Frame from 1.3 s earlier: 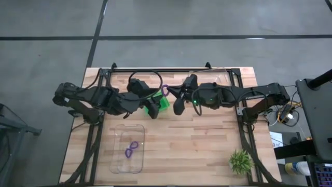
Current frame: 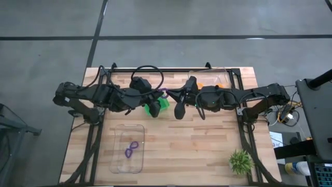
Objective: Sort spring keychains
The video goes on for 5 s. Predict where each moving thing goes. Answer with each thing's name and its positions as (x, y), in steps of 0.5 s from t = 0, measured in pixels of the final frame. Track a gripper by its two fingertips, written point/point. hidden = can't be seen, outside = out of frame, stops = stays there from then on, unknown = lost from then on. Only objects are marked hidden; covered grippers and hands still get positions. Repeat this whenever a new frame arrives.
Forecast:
purple spring keychain: (163, 93) (155, 111) (136, 134) hidden (125, 148) stops
left gripper: (164, 94)/(163, 92) (154, 111)/(154, 110) (134, 133)/(135, 132) (126, 144)/(127, 144) (125, 145)/(127, 145) (123, 145)/(130, 145) (128, 139)/(134, 140) (136, 114)/(139, 113) (132, 88)/(132, 87) (120, 82)/(120, 81) (121, 88)/(121, 87)
right gripper: (166, 92)/(166, 90) (169, 101)/(171, 96) (175, 111)/(177, 104) (175, 111)/(177, 104) (175, 110)/(177, 103) (175, 109)/(178, 103) (176, 108)/(177, 106) (173, 99)/(173, 98) (181, 82)/(181, 81) (205, 83)/(205, 82) (207, 93)/(207, 92)

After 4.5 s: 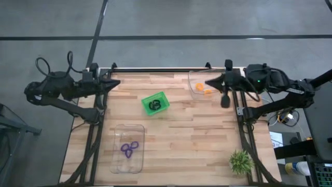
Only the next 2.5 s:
left gripper: (120, 82)/(120, 81) (121, 88)/(121, 87) (124, 95)/(124, 94) (126, 102)/(126, 100) (129, 107)/(129, 106) (129, 108)/(129, 106)
right gripper: (205, 83)/(205, 82) (207, 93)/(207, 92) (209, 97)/(209, 96) (211, 102)/(211, 101) (212, 106)/(212, 105) (209, 108)/(209, 107)

